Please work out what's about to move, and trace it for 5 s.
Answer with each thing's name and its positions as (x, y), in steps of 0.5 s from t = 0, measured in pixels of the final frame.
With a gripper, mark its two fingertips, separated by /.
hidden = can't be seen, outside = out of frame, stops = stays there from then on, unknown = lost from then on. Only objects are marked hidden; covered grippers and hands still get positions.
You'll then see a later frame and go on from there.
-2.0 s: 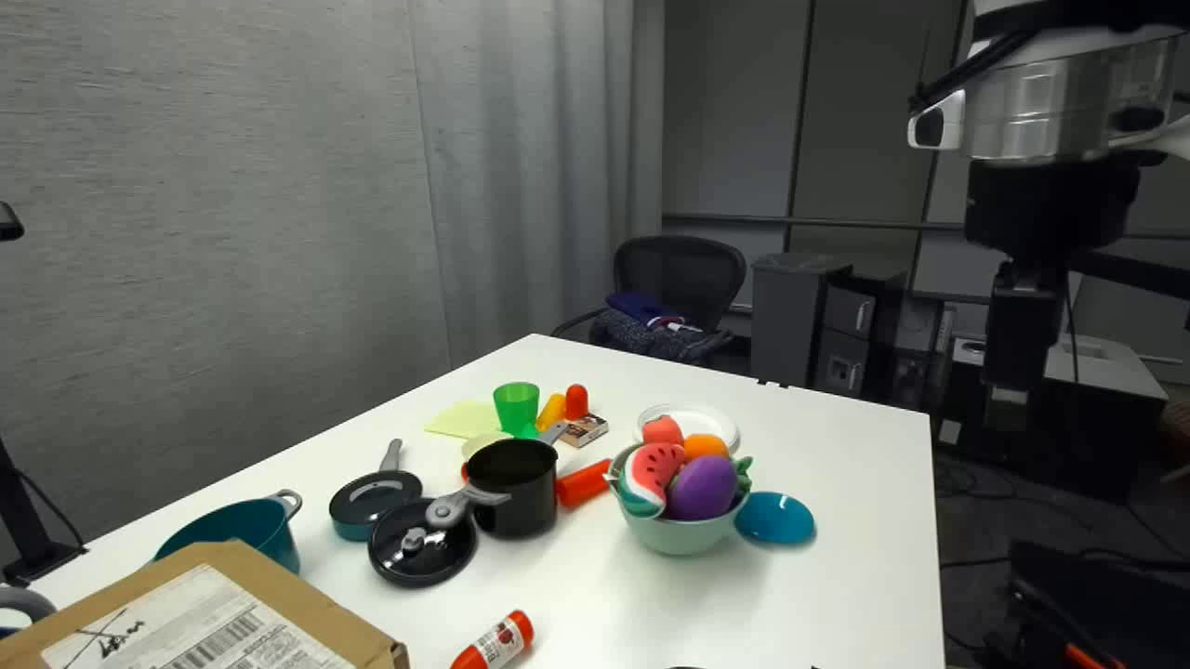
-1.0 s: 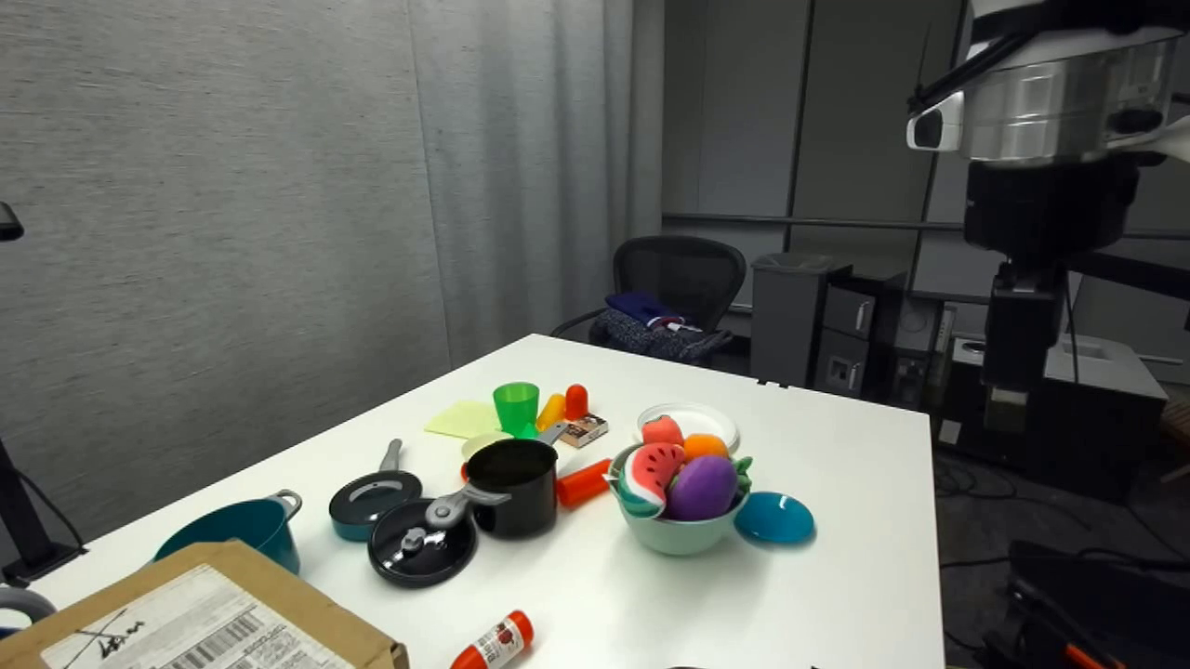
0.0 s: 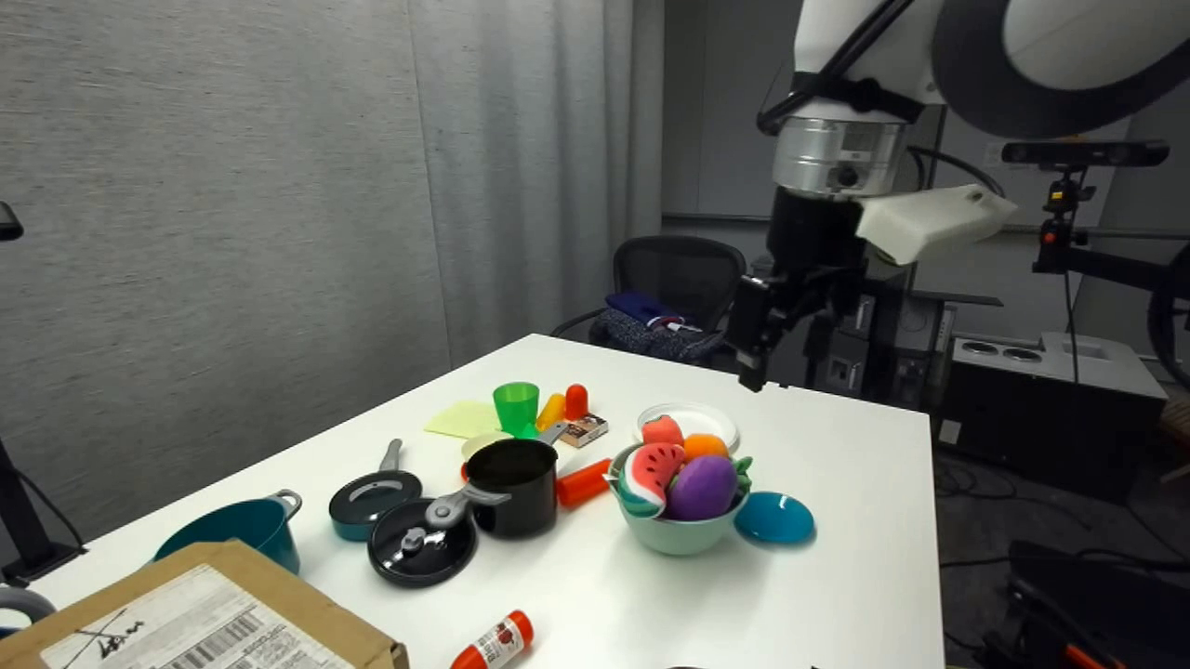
plush watermelon slice: (649, 479) (649, 479) (649, 479) (649, 479) (649, 479) (647, 481) (655, 497) (669, 507) (675, 498) (681, 489) (682, 488)
red plush strawberry: (662, 437) (662, 437) (662, 437) (662, 437) (662, 437) (662, 438) (645, 443) (624, 449) (614, 453) (604, 456) (602, 457)
mint green bowl: (679, 505) (679, 505) (679, 505) (679, 505) (679, 505) (679, 505) (671, 505) (661, 503) (656, 503) stops
purple plush eggplant: (705, 487) (705, 487) (705, 487) (705, 487) (705, 487) (705, 487) (703, 485) (698, 480) (693, 474) (687, 468) (686, 467)
small plush orange: (705, 453) (705, 453) (705, 453) (705, 453) (705, 453) (705, 453) (688, 450) (664, 446) (649, 447) (633, 448) (630, 448)
gripper: (810, 357)/(752, 384) (777, 357)/(717, 381) (749, 348)/(684, 365) (693, 371)/(627, 380) (667, 417)/(598, 417) (666, 453)/(598, 459) (661, 471)/(618, 480) (642, 453)/(639, 453) (639, 384)/(624, 387) (703, 395)/(663, 415) (690, 428)/(644, 459)

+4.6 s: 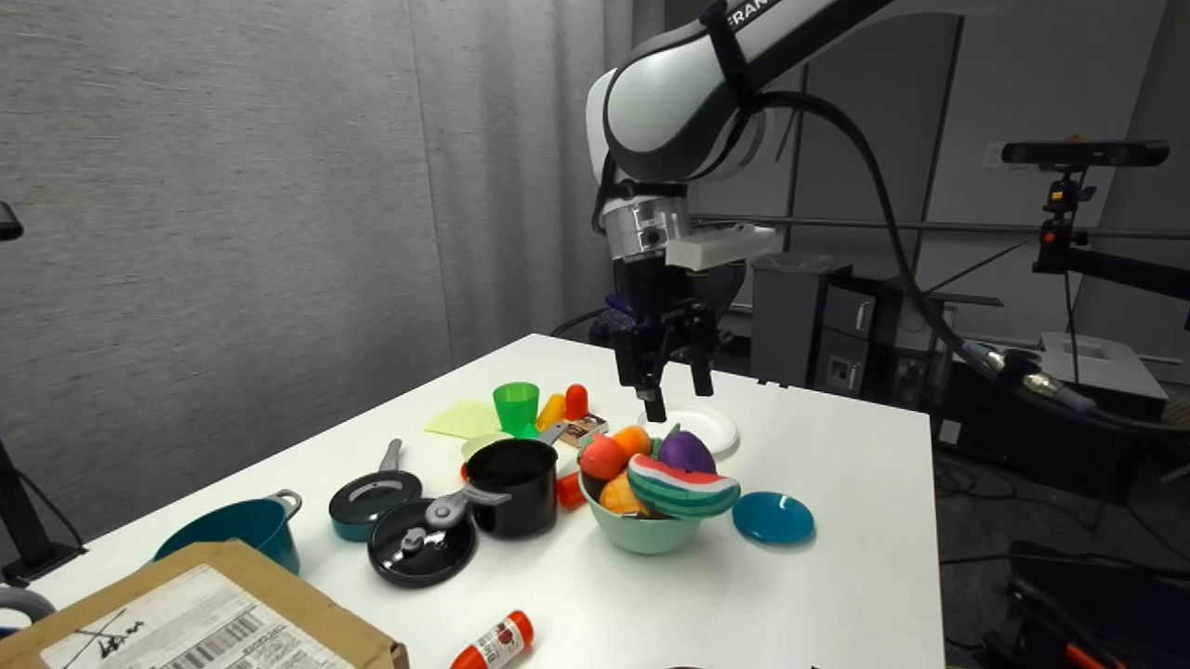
plush watermelon slice: (682, 487) (682, 488) (682, 489) (666, 442) (650, 396) (627, 354) (574, 334) (541, 332) (545, 370) (524, 412) (510, 440)
gripper: (705, 395)/(662, 420) (689, 436)/(643, 468) (692, 452)/(647, 486) (680, 465)/(649, 487) (659, 461)/(654, 464) (611, 321)/(608, 322) (545, 307)/(541, 307) (536, 312)/(533, 312) (539, 357)/(536, 358) (514, 400)/(510, 401) (511, 419)/(500, 423)

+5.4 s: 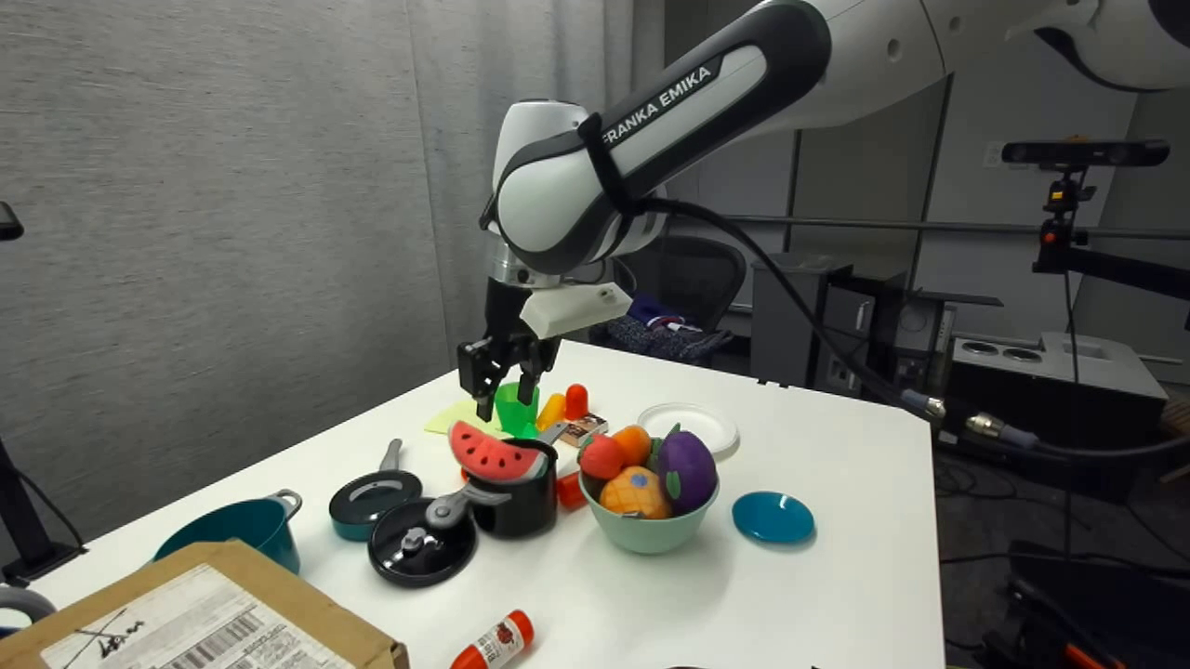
plush watermelon slice: (496, 455) (501, 454) (505, 452) (506, 453) (507, 455) (511, 457) (500, 435) (486, 425) (496, 436) (506, 457) (505, 456)
gripper: (524, 402)/(488, 417) (543, 386)/(494, 411) (544, 377)/(499, 404) (526, 413)/(499, 432) (543, 415)/(501, 445) (531, 438)/(502, 460) (505, 431)/(499, 434) (487, 416)/(483, 418) (498, 431)/(494, 434) (514, 445)/(493, 463) (522, 431)/(473, 469)

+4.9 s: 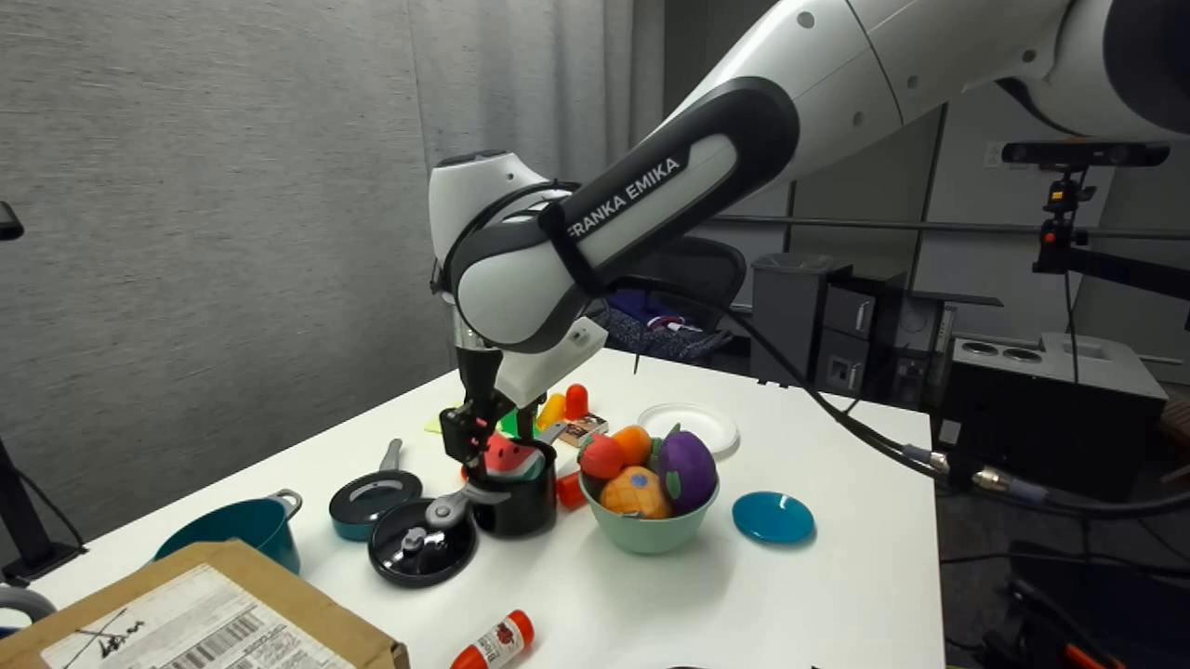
gripper: (525, 438)/(483, 472) (509, 421)/(469, 447) (511, 427)/(502, 431) (515, 450)/(515, 450) (520, 471)/(519, 471) (513, 477)/(513, 477) (490, 400)/(490, 400) (511, 350)/(510, 350) (594, 357)/(594, 357) (637, 376)/(615, 388) (615, 392)/(559, 408)

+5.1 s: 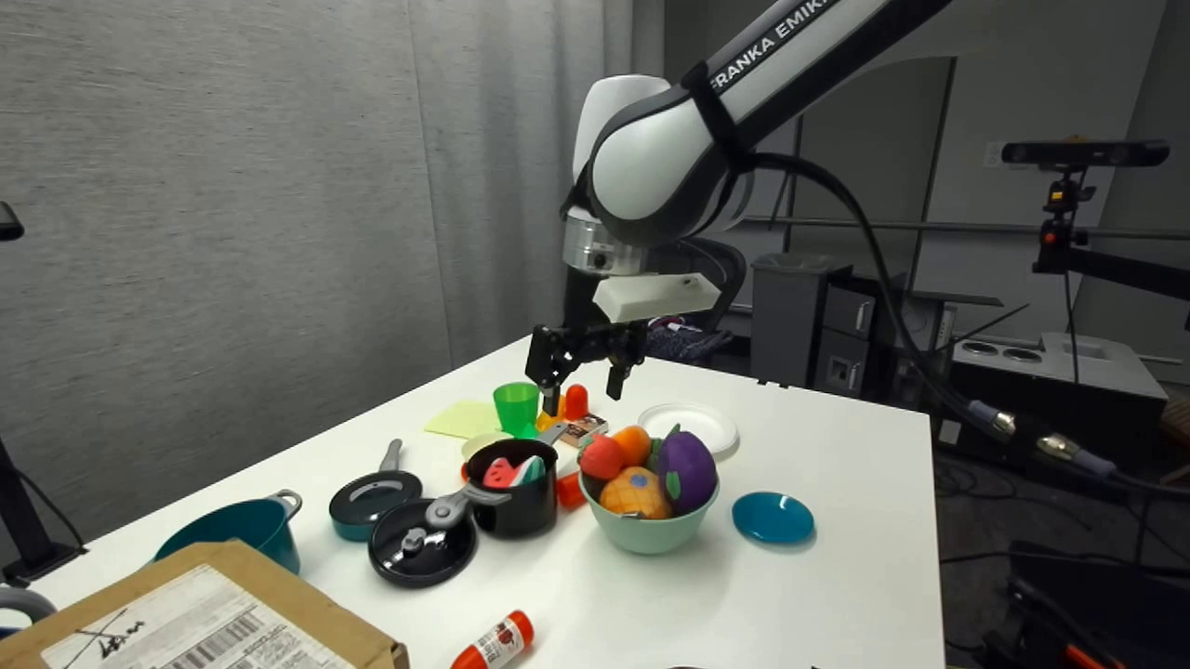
gripper: (612, 396)/(554, 411) (622, 406)/(569, 430) (612, 413)/(562, 442) (567, 435)/(512, 466) (589, 409)/(547, 446) (610, 379)/(576, 416) (611, 380)/(577, 418) (611, 380)/(577, 418) (614, 389)/(580, 427) (608, 417)/(575, 457) (611, 453)/(598, 474)

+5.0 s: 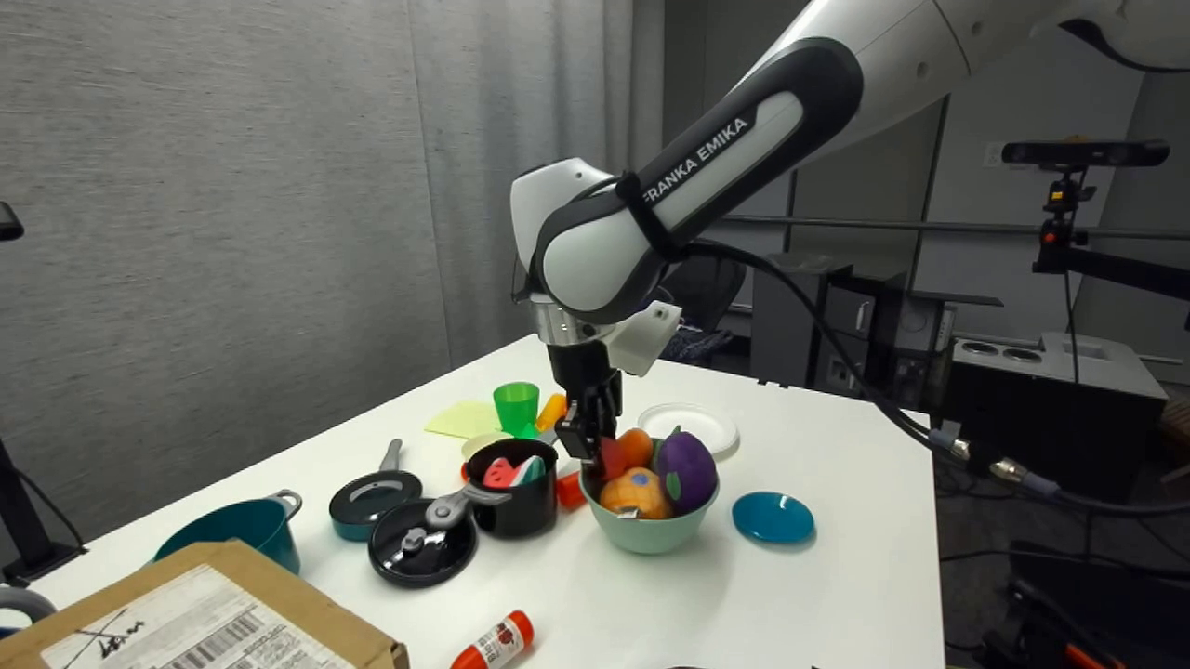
red plush strawberry: (606, 459) (632, 451) (658, 442) (663, 445) (637, 476) (622, 587) (666, 652) hidden hidden hidden hidden
gripper: (611, 453)/(598, 474) (613, 463)/(610, 470) (656, 444)/(659, 452) (662, 447)/(665, 456) (641, 470)/(643, 479) (608, 582)/(614, 594) outside outside (605, 601)/outside (628, 436)/(652, 491) (703, 389)/(701, 432)

